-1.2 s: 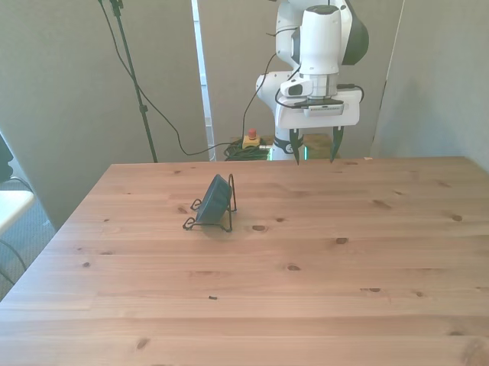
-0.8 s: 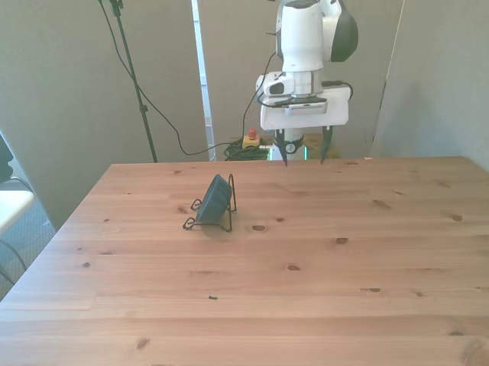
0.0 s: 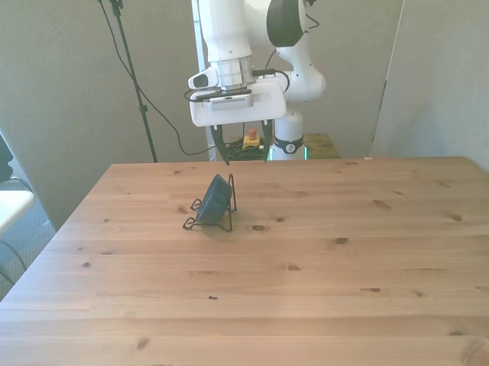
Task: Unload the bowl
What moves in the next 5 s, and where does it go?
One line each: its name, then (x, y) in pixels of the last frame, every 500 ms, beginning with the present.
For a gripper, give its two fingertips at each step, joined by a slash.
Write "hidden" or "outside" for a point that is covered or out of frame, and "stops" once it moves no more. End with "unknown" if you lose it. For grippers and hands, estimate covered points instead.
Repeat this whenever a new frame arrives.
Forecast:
dark blue bowl: (214, 201) (214, 201) (214, 201) (214, 201) (214, 201) (214, 201) (214, 200) (209, 196) (199, 179) (205, 155) (243, 157)
gripper: (231, 162)/(265, 159) (216, 160)/(249, 157) (194, 157)/(225, 154) (203, 177)/(234, 167) (212, 188)/(242, 174) (217, 190)/(246, 175) (224, 187)/(243, 177) (222, 180)/(228, 177) (204, 161)/(204, 160) (216, 134)/(216, 134) (260, 131)/(260, 131)

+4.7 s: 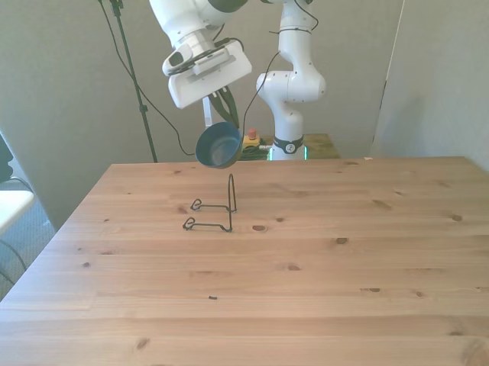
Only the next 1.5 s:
dark blue bowl: (219, 146) (259, 164) (280, 183) (292, 194)
gripper: (234, 127)/(234, 127) (276, 147)/(276, 147) (309, 176)/(309, 176) (310, 181)/(310, 181)

